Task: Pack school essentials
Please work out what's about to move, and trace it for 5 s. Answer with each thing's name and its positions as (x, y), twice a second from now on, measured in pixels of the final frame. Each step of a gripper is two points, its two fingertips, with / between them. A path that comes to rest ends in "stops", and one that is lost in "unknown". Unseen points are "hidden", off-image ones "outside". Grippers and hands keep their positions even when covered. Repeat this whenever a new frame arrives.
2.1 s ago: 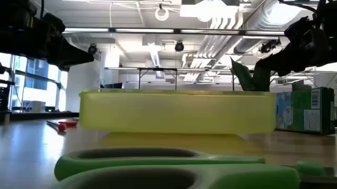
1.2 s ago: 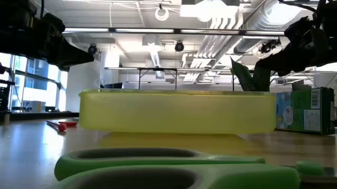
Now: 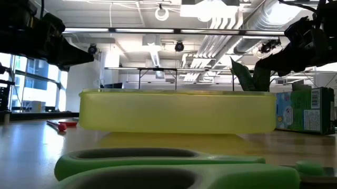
robot's left gripper: (93, 59)/(92, 58) (93, 59)/(92, 58) (93, 59)/(92, 58) (94, 49)/(94, 47) (91, 18)/(91, 16) (91, 29)/(89, 26) (89, 53)/(88, 50) (91, 48)/(90, 46) (93, 39)/(91, 37) (93, 41)/(91, 39) (94, 44)/(93, 42)
robot's right gripper: (256, 65)/(255, 66) (256, 65)/(255, 66) (256, 65)/(255, 66) (256, 65)/(255, 66) (256, 65)/(255, 66) (256, 65)/(255, 66) (255, 58)/(254, 59) (255, 29)/(254, 31) (258, 13)/(258, 15) (281, 47)/(282, 50) (320, 64)/(321, 66)

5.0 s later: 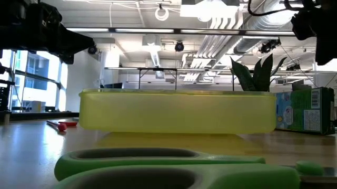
teal pencil with red eraser: hidden hidden hidden hidden hidden hidden hidden hidden hidden (226, 22) (189, 25)
robot's left gripper: (94, 44)/(93, 42) (93, 45)/(92, 43) (94, 40)/(93, 38) (94, 42)/(93, 40) (94, 43)/(93, 40) (94, 43)/(93, 41) (93, 48)/(92, 46) (93, 48)/(92, 46) (93, 48)/(92, 46) (93, 49)/(92, 47) (93, 51)/(92, 49)
robot's right gripper: (320, 64)/(321, 66) outside outside outside outside outside outside outside (310, 62)/(311, 62) (243, 33)/(243, 34) (220, 35)/(220, 36)

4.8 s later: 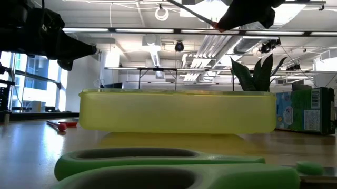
teal pencil with red eraser: (194, 13) (182, 45) (176, 82) (185, 88) hidden hidden hidden hidden hidden hidden hidden
robot's left gripper: (93, 51)/(92, 49) (93, 52)/(92, 50) (93, 53)/(92, 51) (92, 55)/(91, 53) (92, 55)/(91, 53) (92, 55)/(91, 53) (92, 45)/(91, 43) (94, 8)/outside (104, 29)/(96, 23) (85, 56)/(68, 52) (78, 64)/(59, 62)
robot's right gripper: (218, 28)/(218, 28) (225, 63)/(225, 63) (227, 95)/(227, 96) (243, 97)/(243, 98) (245, 95)/(244, 97) (243, 93)/(240, 98) (198, 60)/(198, 65) (194, 27)/(196, 28) (225, 30)/(227, 29) (238, 31)/(239, 31) (239, 14)/(242, 15)

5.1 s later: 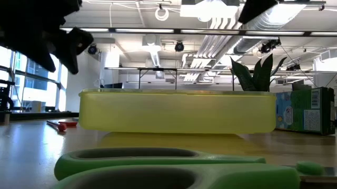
orange pencil with red eraser: (57, 125) (57, 125) (57, 125) (57, 125) (41, 125) (46, 111) (57, 95) (76, 71) (105, 34) (126, 9) (141, 19)
robot's left gripper: (75, 75)/(56, 74) (71, 112)/(50, 116) (72, 127)/(51, 134) (73, 130)/(58, 134) (70, 131)/(66, 132) (71, 128)/(69, 129) (79, 109)/(76, 109) (121, 56)/(119, 55) outside outside outside
robot's right gripper: (240, 23)/(243, 24) (244, 53)/(247, 53) (241, 54)/(244, 54) (240, 53)/(243, 53) (240, 53)/(243, 53) (240, 53)/(243, 53) (240, 53)/(243, 53) (239, 53)/(242, 54) (237, 53)/(241, 54) (237, 53)/(241, 54) (235, 55)/(239, 56)

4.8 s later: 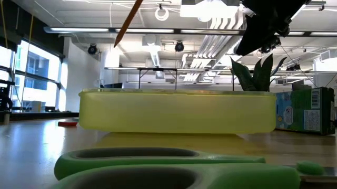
orange pencil with red eraser: (136, 5) (147, 39) (154, 57) (159, 65) hidden hidden hidden hidden hidden hidden hidden
robot's left gripper: outside outside (197, 19)/(195, 17) (199, 30)/(197, 28) (200, 41)/(196, 37) outside outside (111, 32)/(105, 26) (107, 36)/(101, 31) stops
robot's right gripper: (236, 54)/(240, 54) (234, 56)/(238, 57) (229, 55)/(233, 56) (230, 56)/(234, 57) (230, 56)/(234, 57) (234, 59)/(237, 61) (258, 57)/(259, 62) (319, 68)/(317, 74) outside outside outside

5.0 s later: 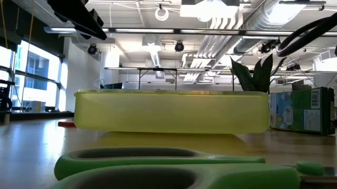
red pen: hidden hidden (266, 52) (219, 56) (190, 82) (195, 110) (197, 123) stops
robot's left gripper: (105, 38)/(100, 32) (89, 59)/(85, 56) (84, 67)/(82, 66) (78, 72)/(77, 70) (75, 73)/(74, 71) (75, 73)/(73, 71) (76, 73)/(74, 71) (78, 72)/(69, 71) (74, 72)/(62, 70) (73, 90)/(57, 91) (77, 105)/(62, 106)
robot's right gripper: outside outside outside/(336, 82) (206, 58)/(206, 59) (191, 97)/(192, 97) (196, 103)/(196, 103) (191, 79)/(192, 82) (197, 34)/(199, 33) (231, 33)/(234, 30) (250, 49)/(252, 45) (254, 56)/(256, 55)

